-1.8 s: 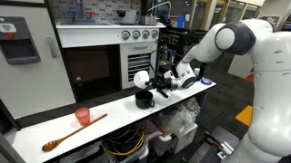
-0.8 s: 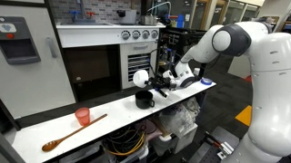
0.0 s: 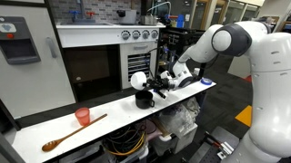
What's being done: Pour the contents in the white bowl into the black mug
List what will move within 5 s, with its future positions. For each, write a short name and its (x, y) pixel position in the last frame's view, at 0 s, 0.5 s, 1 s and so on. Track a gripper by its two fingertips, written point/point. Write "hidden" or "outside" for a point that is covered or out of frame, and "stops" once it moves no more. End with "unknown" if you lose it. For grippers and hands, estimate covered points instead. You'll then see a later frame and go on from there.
white bowl: (139, 81) (135, 83) (135, 89) (137, 94) (137, 95) (137, 94) (135, 85) (132, 82) (130, 85) (129, 87) (129, 87)
gripper: (143, 85)/(143, 86) (139, 88)/(139, 88) (140, 95)/(140, 95) (142, 102)/(142, 102) (142, 104)/(143, 104) (143, 101)/(144, 101) (138, 90)/(139, 90) (134, 85)/(134, 85) (129, 88)/(129, 88) (127, 90)/(127, 90) (125, 90)/(124, 91)

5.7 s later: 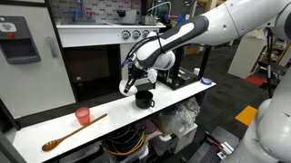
white bowl: (128, 88) (128, 92) (127, 95) (124, 100) (119, 106) (119, 108) (120, 107) (119, 106) (117, 107) stops
gripper: (126, 91)/(125, 92) (126, 96)/(125, 96) (126, 97)/(126, 98) (120, 103)/(120, 103) (117, 110)/(117, 110) (117, 111)/(117, 111) (117, 111)/(117, 111) (117, 110)/(116, 110) (114, 111)/(113, 111) (113, 113)/(112, 115) (116, 108)/(111, 115)

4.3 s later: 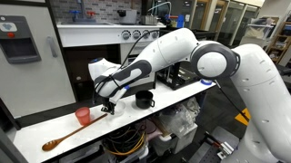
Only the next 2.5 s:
gripper: (113, 113)/(113, 113) (115, 111)/(111, 117) (117, 99)/(109, 109) (124, 92)/(113, 102) (145, 87)/(134, 97) (163, 84)/(152, 90)

